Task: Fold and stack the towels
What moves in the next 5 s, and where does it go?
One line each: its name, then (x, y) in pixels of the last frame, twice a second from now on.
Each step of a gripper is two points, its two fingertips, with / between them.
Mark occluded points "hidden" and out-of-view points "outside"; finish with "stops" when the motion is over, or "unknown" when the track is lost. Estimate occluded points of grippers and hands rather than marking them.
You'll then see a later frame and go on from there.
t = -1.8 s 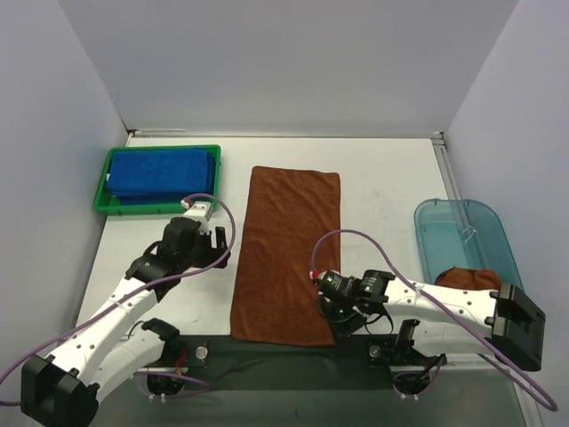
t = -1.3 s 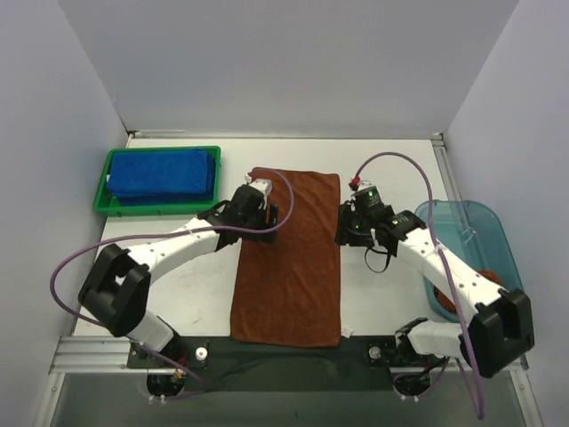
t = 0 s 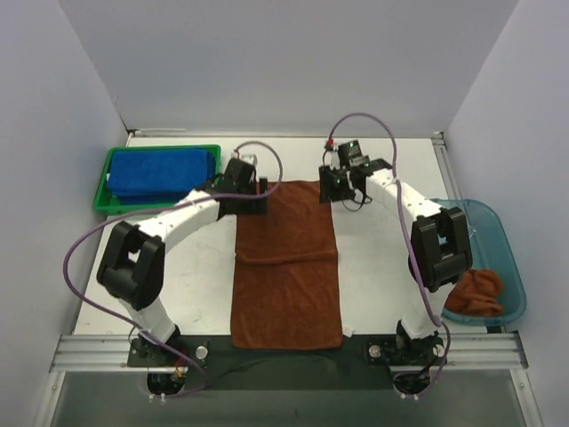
brown towel: (286, 268) (286, 268) (286, 268) (286, 268) (286, 268) (286, 268) (286, 268) (286, 268) (287, 266) (286, 243) (285, 230)
robot's left gripper: (243, 211)/(267, 211) (236, 180)/(255, 181) (231, 184)/(249, 184) (231, 184)/(249, 184) (231, 184)/(250, 184) (232, 183)/(249, 182) (237, 180)/(249, 180) (242, 181)/(247, 181) (245, 182)/(245, 182) (244, 142)/(245, 142) (241, 146)/(242, 146)
robot's right gripper: (322, 201)/(331, 200) (326, 181)/(333, 180) (320, 180)/(328, 179) (316, 183)/(325, 181) (326, 182)/(327, 182) (326, 182)/(326, 182) (325, 182)/(325, 182) (325, 182)/(325, 182) (327, 182)/(328, 182) (335, 155)/(335, 155) (335, 143)/(335, 143)

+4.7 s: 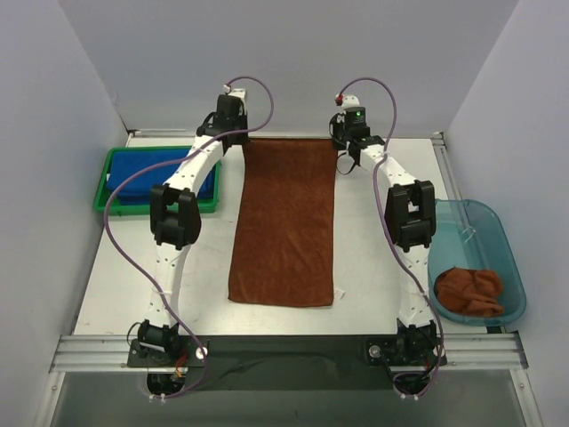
brown towel: (285, 224) (284, 235) (283, 245) (284, 252) (286, 254) (288, 255) (296, 247) (296, 246) (295, 254) stops
robot's left gripper: (243, 136)/(243, 136) (241, 161)/(242, 161) (227, 182)/(228, 182) (228, 232)/(228, 232) (228, 265)/(229, 265) (233, 264)/(234, 264) (245, 256)/(246, 255) (240, 225)/(241, 225) (237, 268)/(238, 268) (239, 270)/(240, 270) (244, 256)/(245, 256)
robot's right gripper: (336, 138)/(336, 138) (336, 150)/(337, 150) (332, 183)/(332, 183) (336, 231)/(336, 231) (332, 265)/(332, 265) (338, 262)/(338, 262) (345, 236)/(345, 236) (351, 219)/(351, 219) (344, 266)/(344, 267) (345, 265)/(345, 265) (352, 243)/(352, 243)

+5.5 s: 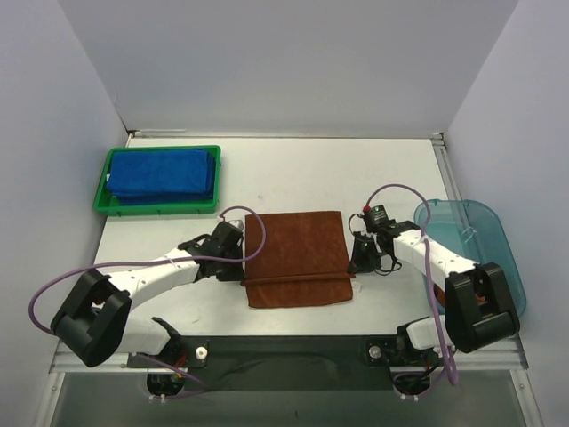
robot's left gripper: (242, 277)/(243, 277) (243, 277)/(243, 277) (241, 255)/(242, 255) (243, 282)/(244, 282) (233, 285)/(248, 285) (238, 270)/(257, 271) (248, 282)/(258, 284) (247, 294)/(258, 296) (245, 305)/(256, 308) (228, 296)/(246, 296) (244, 239)/(258, 237)
robot's right gripper: (350, 271)/(350, 271) (350, 271)/(350, 271) (354, 250)/(354, 250) (352, 280)/(352, 280) (346, 281)/(355, 283) (337, 269)/(347, 270) (335, 281)/(338, 281) (335, 291)/(337, 291) (331, 285)/(333, 284) (350, 287)/(357, 288) (334, 238)/(338, 239)

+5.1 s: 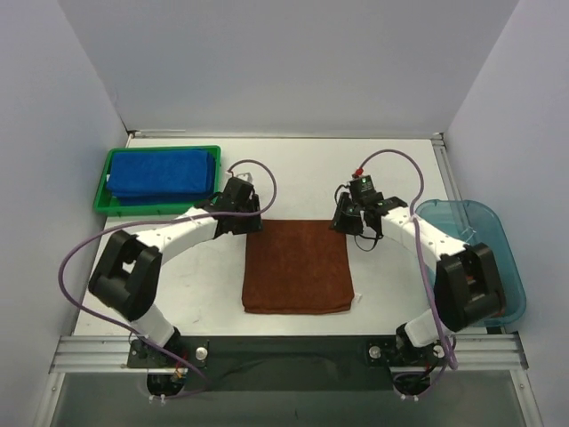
brown towel: (298, 267) (297, 249) (299, 239) stops
robot's left gripper: (250, 229)/(263, 226) (258, 207)/(270, 204) (255, 201)/(271, 196) (236, 244)/(256, 240) (234, 272)/(252, 266) (240, 269)/(256, 264) (242, 269)/(256, 265) (243, 268)/(256, 265) (248, 267)/(252, 266) (252, 258)/(253, 258) (255, 244)/(256, 244)
robot's right gripper: (331, 227)/(336, 228) (331, 211)/(334, 213) (334, 187)/(339, 190) (348, 232)/(357, 238) (352, 262)/(358, 268) (348, 265)/(353, 269) (348, 270)/(349, 271) (347, 264)/(347, 264) (347, 265)/(347, 265) (347, 265)/(347, 265) (347, 249)/(347, 249)

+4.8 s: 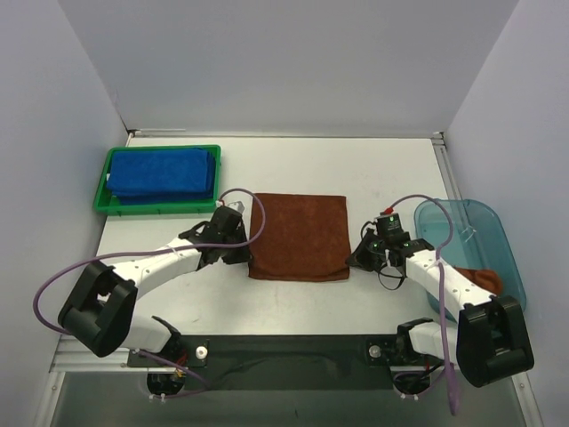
brown towel: (300, 238) (300, 238) (302, 245) (302, 247) (302, 247) (304, 255) stops
robot's left gripper: (251, 258)/(253, 258) (251, 240)/(253, 240) (246, 281)/(247, 280) (248, 278)/(249, 278) (250, 255)/(252, 255) (245, 286)/(247, 286) (247, 289)/(249, 289) (244, 289)/(248, 289) (240, 272)/(255, 270) (251, 290)/(263, 288) (245, 277)/(264, 273)
robot's right gripper: (347, 262)/(347, 263) (350, 246)/(350, 247) (353, 282)/(353, 282) (355, 280)/(355, 280) (358, 256)/(358, 257) (359, 293)/(359, 293) (357, 297)/(358, 297) (356, 299)/(357, 300) (349, 281)/(353, 283) (345, 295)/(347, 296) (344, 258)/(351, 262)

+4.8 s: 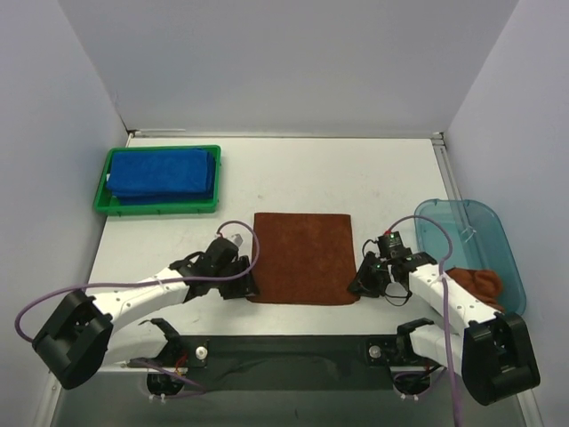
robot's left gripper: (247, 294)/(260, 291) (265, 214)/(281, 208) (277, 211)/(289, 207) (268, 212)/(277, 207) (267, 213)/(276, 208) (265, 205)/(275, 200) (244, 207)/(257, 206) (241, 213)/(254, 213) (239, 216)/(253, 216) (239, 211)/(255, 211) (243, 213)/(259, 214)
robot's right gripper: (349, 289)/(352, 291) (324, 204)/(334, 209) (308, 198)/(317, 204) (330, 200)/(337, 206) (337, 198)/(344, 204) (346, 197)/(356, 201) (352, 204)/(359, 205) (344, 212)/(351, 212) (340, 212)/(347, 212) (343, 215)/(344, 215) (343, 215)/(343, 215)

